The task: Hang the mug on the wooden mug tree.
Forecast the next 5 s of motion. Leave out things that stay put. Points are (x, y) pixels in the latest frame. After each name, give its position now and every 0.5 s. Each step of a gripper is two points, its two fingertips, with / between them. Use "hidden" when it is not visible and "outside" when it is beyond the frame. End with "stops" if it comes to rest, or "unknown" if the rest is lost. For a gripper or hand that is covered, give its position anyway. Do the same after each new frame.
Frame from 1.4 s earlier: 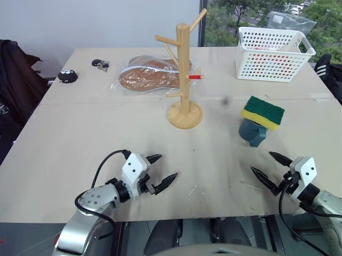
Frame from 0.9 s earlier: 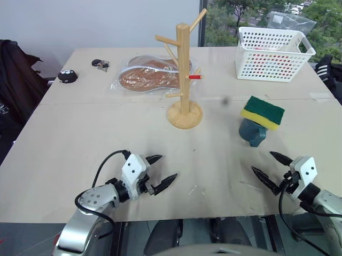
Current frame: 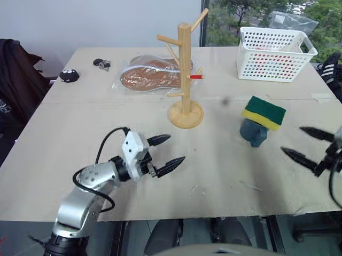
green and yellow sponge: (263, 113) (265, 113) (267, 114) (269, 114) (311, 121) (329, 132) (332, 139) (334, 143) (334, 143) (334, 143) (330, 142)
blue mug with yellow interior: (258, 125) (260, 125) (262, 126) (264, 126) (264, 126) (262, 125) (260, 125) (263, 125) (262, 123) (263, 121) (262, 118)
left gripper: (171, 136)/(185, 156) (185, 121)/(200, 145) (189, 114)/(206, 137) (193, 109)/(212, 132) (208, 107)/(222, 133) (225, 112)/(235, 140) (233, 116)/(242, 145) (228, 118)/(237, 146) (224, 119)/(233, 147) (222, 120)/(232, 148) (219, 119)/(229, 146)
right gripper: (281, 147)/(299, 127) (278, 126)/(293, 106) (268, 121)/(279, 104) (262, 114)/(267, 105) (302, 118)/(308, 113) (321, 127)/(326, 124) (309, 129)/(324, 121) (269, 140)/(288, 130) (259, 137)/(271, 132) (260, 133)/(265, 131) (263, 131)/(267, 129)

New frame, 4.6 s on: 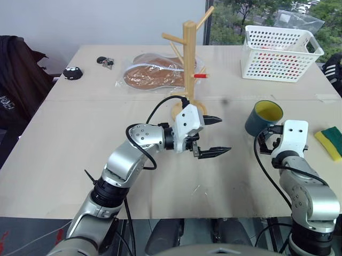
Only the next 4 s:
green and yellow sponge: (334, 143) (330, 141) (329, 141) (328, 139) (331, 141) stops
blue mug with yellow interior: (264, 120) (262, 118) (262, 120) (255, 105) (231, 97) (212, 96) (202, 95) (199, 94) (194, 95)
left gripper: (222, 120)/(231, 148) (218, 119)/(229, 145) (215, 117)/(228, 142) (199, 107)/(218, 126) (174, 92)/(199, 109) (163, 92)/(190, 108) (160, 97)/(186, 112) (161, 103)/(186, 118) (163, 110)/(186, 124)
right gripper: (262, 133)/(266, 131) (264, 130)/(267, 129) (265, 126)/(268, 124) (268, 102)/(271, 99) (236, 78)/(238, 75) (215, 76)/(216, 71) (205, 76)/(206, 69) (214, 88)/(220, 69) (230, 107)/(241, 91)

